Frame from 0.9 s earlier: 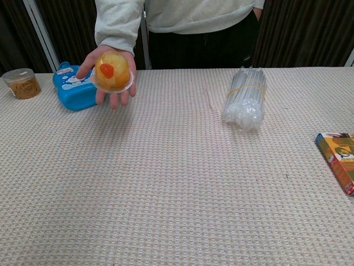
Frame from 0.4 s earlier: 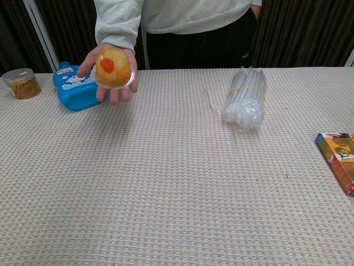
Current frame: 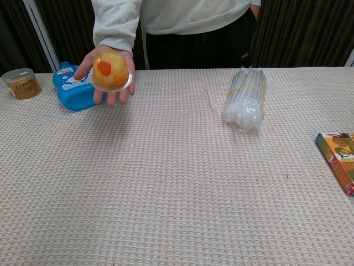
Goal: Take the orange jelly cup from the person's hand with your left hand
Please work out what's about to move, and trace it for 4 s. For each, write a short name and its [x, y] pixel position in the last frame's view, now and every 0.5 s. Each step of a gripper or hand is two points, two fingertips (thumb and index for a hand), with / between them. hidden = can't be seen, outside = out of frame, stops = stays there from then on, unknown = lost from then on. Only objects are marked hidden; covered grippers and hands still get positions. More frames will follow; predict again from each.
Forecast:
orange jelly cup: [111, 71] [111, 74] [105, 74] [97, 72] [97, 64] [81, 48] [25, 75] [16, 152] [37, 177]
robot gripper: outside outside outside [80, 90]/[103, 51] [92, 80]/[108, 48] [81, 64]/[95, 35] [21, 94]/[46, 62] [3, 167]/[35, 132] [12, 183]/[51, 131]
person's hand: [76, 78]/[97, 103] [76, 82]/[98, 106] [70, 82]/[90, 106] [65, 80]/[79, 105] [61, 81]/[77, 102] [61, 82]/[78, 101] [62, 82]/[80, 100] [64, 80]/[82, 98] [66, 79]/[85, 96]

